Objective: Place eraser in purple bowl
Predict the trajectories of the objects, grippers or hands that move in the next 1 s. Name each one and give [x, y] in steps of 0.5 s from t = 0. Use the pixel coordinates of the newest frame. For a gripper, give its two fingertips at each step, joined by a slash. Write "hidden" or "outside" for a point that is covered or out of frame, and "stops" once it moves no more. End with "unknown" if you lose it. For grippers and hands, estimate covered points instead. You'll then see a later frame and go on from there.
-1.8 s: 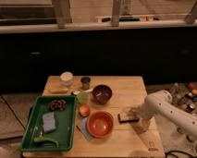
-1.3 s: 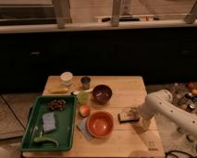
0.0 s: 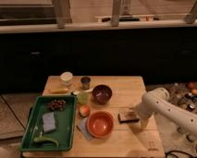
robot's right gripper: [143, 128]/[131, 110] [141, 127]/[128, 110] [138, 126]/[127, 111]

